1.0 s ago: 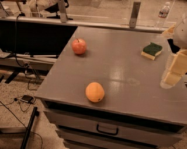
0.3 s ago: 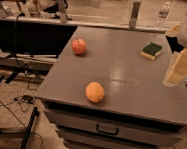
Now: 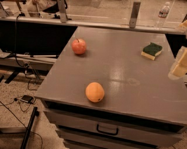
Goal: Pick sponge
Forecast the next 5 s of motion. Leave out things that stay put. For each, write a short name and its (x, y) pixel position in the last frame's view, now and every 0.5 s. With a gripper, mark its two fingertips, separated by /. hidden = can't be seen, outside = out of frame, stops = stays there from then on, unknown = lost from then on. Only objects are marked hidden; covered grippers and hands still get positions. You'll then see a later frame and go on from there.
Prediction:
robot gripper: (172, 77)/(176, 29) (173, 62)/(184, 24) (173, 54)/(186, 22) (172, 50)/(186, 23) (169, 49)/(185, 25) (166, 48)/(182, 25) (164, 48)/(180, 28) (160, 49)/(175, 31) (155, 53)/(168, 35) (152, 58)/(163, 40) (149, 60)/(158, 44)

